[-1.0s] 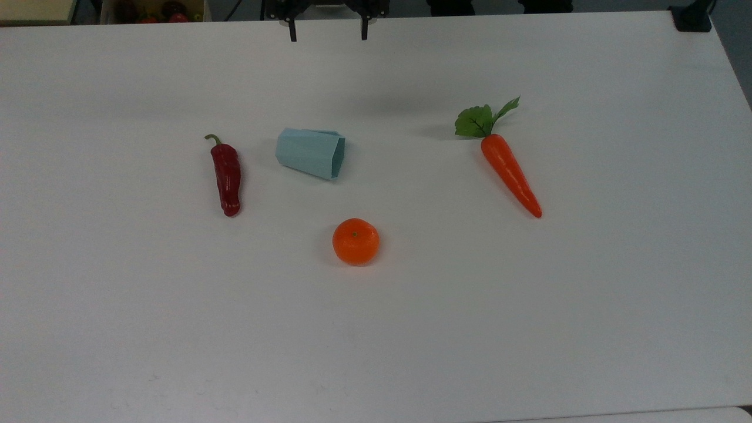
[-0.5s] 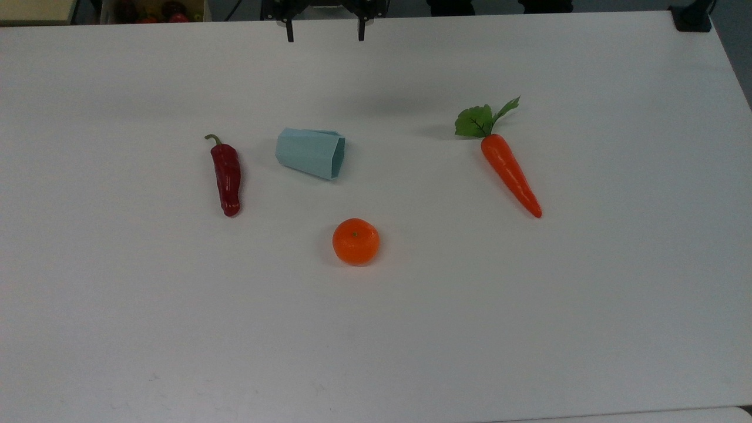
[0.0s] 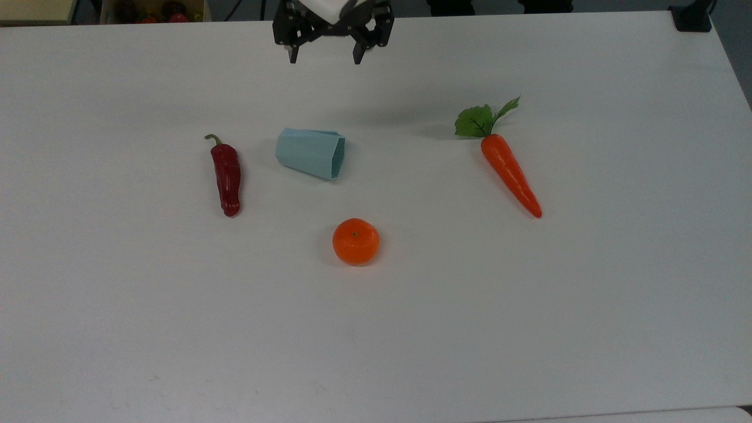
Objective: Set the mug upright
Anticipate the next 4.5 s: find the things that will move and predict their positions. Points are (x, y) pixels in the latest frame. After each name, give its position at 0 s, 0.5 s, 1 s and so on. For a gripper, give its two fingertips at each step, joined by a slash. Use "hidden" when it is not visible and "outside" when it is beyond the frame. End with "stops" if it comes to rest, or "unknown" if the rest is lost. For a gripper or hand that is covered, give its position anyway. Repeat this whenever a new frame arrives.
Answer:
light blue faceted mug: (311, 154) (311, 154) (311, 154) (310, 149) (308, 142) (320, 136) (361, 148) (367, 157) stops
gripper: (295, 58)/(353, 60) (307, 100)/(356, 105) (319, 124)/(357, 142) (293, 132)/(317, 147) (295, 130)/(298, 133) (296, 122)/(299, 123) (353, 156)/(356, 157) (352, 170)/(356, 169) (335, 171)/(365, 163) (292, 123)/(349, 117)

